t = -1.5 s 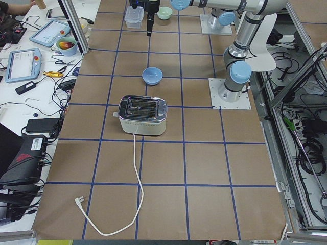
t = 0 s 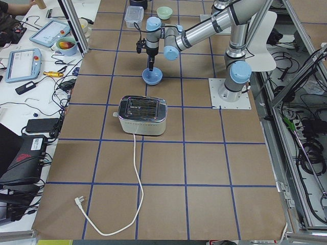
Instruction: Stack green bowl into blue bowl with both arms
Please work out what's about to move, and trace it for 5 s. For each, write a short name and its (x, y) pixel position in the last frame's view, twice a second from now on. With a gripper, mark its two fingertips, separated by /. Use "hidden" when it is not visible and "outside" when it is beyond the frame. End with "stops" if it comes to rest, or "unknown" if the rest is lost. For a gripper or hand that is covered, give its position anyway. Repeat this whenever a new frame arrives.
blue bowl: (152, 76) (152, 76) (153, 67) (154, 57) (155, 48) stops
green bowl: (165, 13) (165, 13) hidden hidden hidden hidden hidden (155, 21) (154, 33) (154, 40) (154, 43)
left gripper: (151, 71)/(151, 67) (153, 71)/(153, 68) (154, 63)/(154, 60) (155, 53)/(155, 50) (155, 42)/(155, 40) (151, 40)/(152, 38) (147, 40)/(147, 37) (142, 39)/(142, 37) (147, 39)/(147, 36) (149, 40)/(149, 37) (148, 42)/(148, 39)
right gripper: outside outside outside outside (163, 10)/(163, 8) (161, 12)/(161, 10) (159, 15)/(159, 13) (156, 18)/(156, 16) (156, 29)/(156, 27) (155, 35)/(155, 32) (154, 37)/(154, 34)

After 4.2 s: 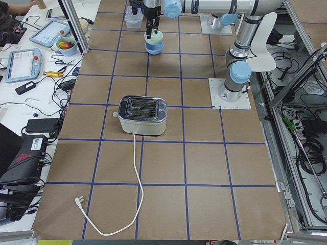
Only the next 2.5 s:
green bowl: (154, 37) (154, 41) (154, 44) stops
right gripper: (156, 34)/(156, 31) (155, 36)/(155, 33) (153, 35)/(153, 32) (152, 29)/(152, 26) (151, 26)/(151, 23) (151, 26)/(151, 23)

